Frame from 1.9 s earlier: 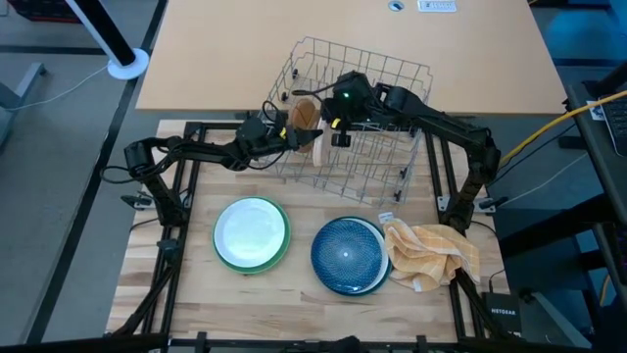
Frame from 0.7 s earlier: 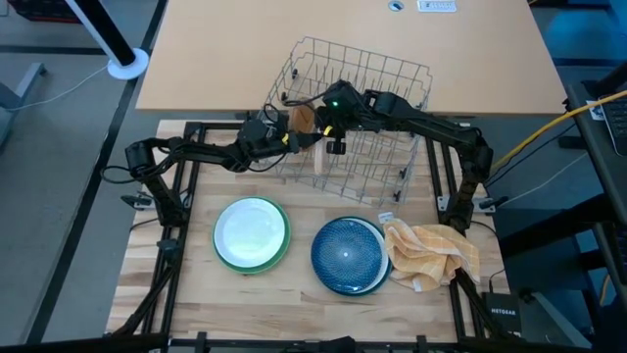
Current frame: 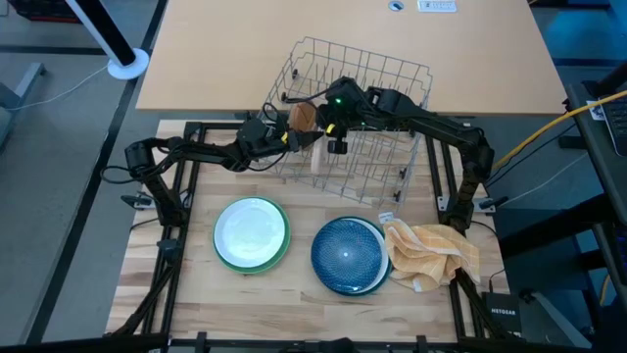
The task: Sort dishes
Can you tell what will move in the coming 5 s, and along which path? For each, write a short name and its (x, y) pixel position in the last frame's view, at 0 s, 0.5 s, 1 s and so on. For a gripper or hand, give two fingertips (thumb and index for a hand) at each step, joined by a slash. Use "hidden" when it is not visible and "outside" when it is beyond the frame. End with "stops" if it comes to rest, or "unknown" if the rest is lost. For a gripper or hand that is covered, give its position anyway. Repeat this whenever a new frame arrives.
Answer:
robot's left gripper: (323, 133)/(324, 133) (323, 132)/(323, 132) (323, 131)/(323, 131) (321, 125)/(322, 126) (322, 123)/(324, 125) (328, 125)/(330, 128) (313, 107)/(315, 110) (292, 118)/(295, 121) (297, 121)/(301, 123) (303, 119)/(307, 122) (304, 119)/(304, 120)
robot's right gripper: (322, 126)/(322, 118) (318, 130)/(318, 122) (321, 124)/(322, 116) (330, 109)/(332, 101) (330, 109)/(331, 101) (337, 115)/(338, 107) (344, 121)/(346, 114) stops

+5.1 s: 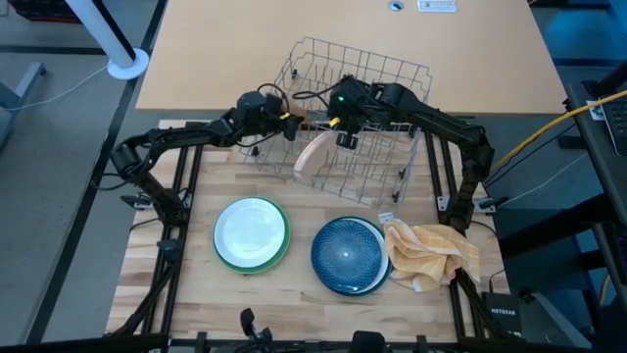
brown wooden plate: (297, 113) (285, 110) (278, 113) (274, 120) (274, 120) (278, 119) (279, 119) (281, 121) (282, 127) (283, 133) (283, 136)
robot's left gripper: (303, 117)/(303, 117) (290, 111)/(290, 111) (280, 137)/(280, 137) (272, 147)/(272, 147) (271, 146)/(271, 146) (274, 144)/(274, 144) (274, 145)/(274, 145) (276, 151)/(276, 151) (279, 159)/(279, 161) (275, 158)/(274, 164) (268, 149)/(268, 154)

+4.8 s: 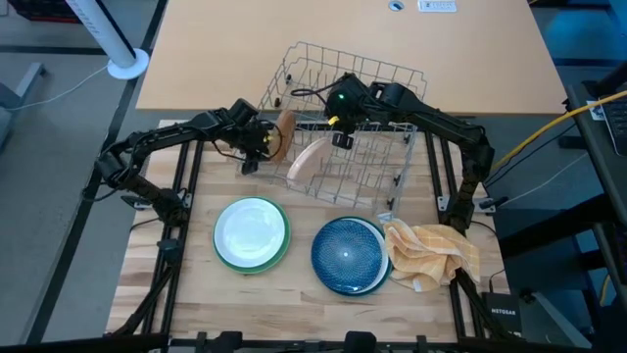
pale wooden plate: (309, 162) (309, 162) (309, 162) (311, 162) (311, 161) (310, 162) (310, 161) (310, 162) (310, 162) (311, 158) (310, 140)
robot's left gripper: (270, 155)/(270, 160) (265, 145)/(265, 151) (285, 167)/(284, 172) (292, 177)/(291, 181) (293, 179)/(292, 184) (295, 175)/(294, 180) (290, 171)/(290, 175) (289, 163)/(290, 168) (293, 167)/(294, 171) (299, 172)/(300, 174) (305, 158)/(305, 158)

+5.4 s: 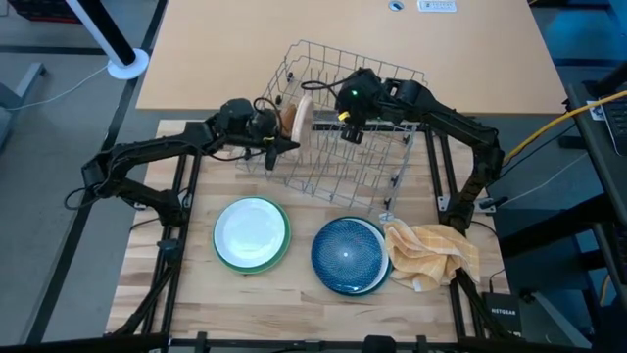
brown wooden plate: (286, 127) (287, 126) (289, 122) (291, 116) stops
pale wooden plate: (302, 125) (307, 128) (309, 131) (308, 134) (307, 138) (310, 142) stops
robot's left gripper: (300, 145)/(300, 145) (304, 148)/(304, 148) (305, 151)/(305, 151) (304, 151)/(304, 152) (299, 151)/(300, 154) (298, 147)/(300, 151) (282, 110)/(284, 113) (282, 115)/(285, 118) (281, 115)/(284, 118) (286, 119)/(287, 121) (288, 121)/(288, 121)

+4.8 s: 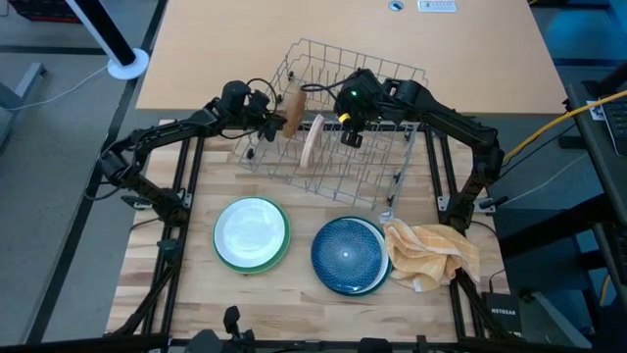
brown wooden plate: (293, 114) (284, 119) (281, 111) (281, 111) (281, 111) (281, 111) (280, 107) (279, 100) (278, 93) (278, 96) (275, 116)
robot's left gripper: (288, 122)/(288, 122) (285, 119)/(285, 119) (282, 116)/(283, 117) (266, 105)/(268, 115) (265, 106)/(264, 116) (259, 104)/(266, 110) (260, 105)/(265, 105) (273, 104)/(276, 103) (279, 94)/(279, 94) (276, 98)/(276, 98) (271, 126)/(271, 126)

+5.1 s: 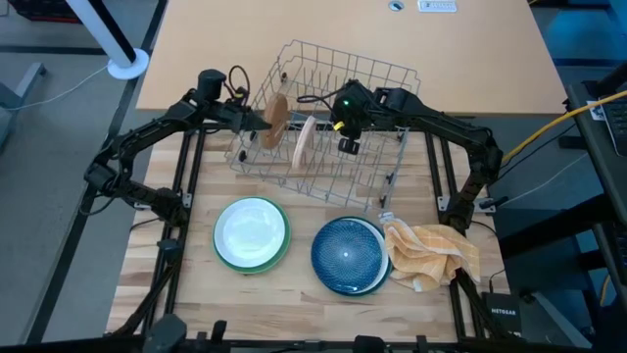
brown wooden plate: (274, 121) (273, 127) (272, 133) (273, 136) (275, 132) stops
passer-by's hand: outside outside outside outside outside outside outside (23, 121)/(21, 136) (68, 84)/(62, 99) outside outside
robot's left gripper: (271, 127)/(271, 127) (269, 136)/(270, 136) (266, 148)/(267, 152) (269, 143)/(270, 147) (267, 137)/(269, 141) (258, 126)/(260, 131) (248, 170)/(247, 177) (244, 203)/(242, 212) (240, 222)/(240, 231) (265, 235)/(262, 245) (292, 245)/(287, 254)
robot's right gripper: (341, 127)/(344, 120) (341, 127)/(344, 120) (342, 128)/(344, 120) (342, 128)/(344, 120) (342, 128)/(345, 120) (342, 128)/(345, 120) (339, 135)/(341, 127) (332, 159)/(333, 152) (323, 201)/(324, 192) (320, 229)/(321, 220) (319, 242)/(320, 233)

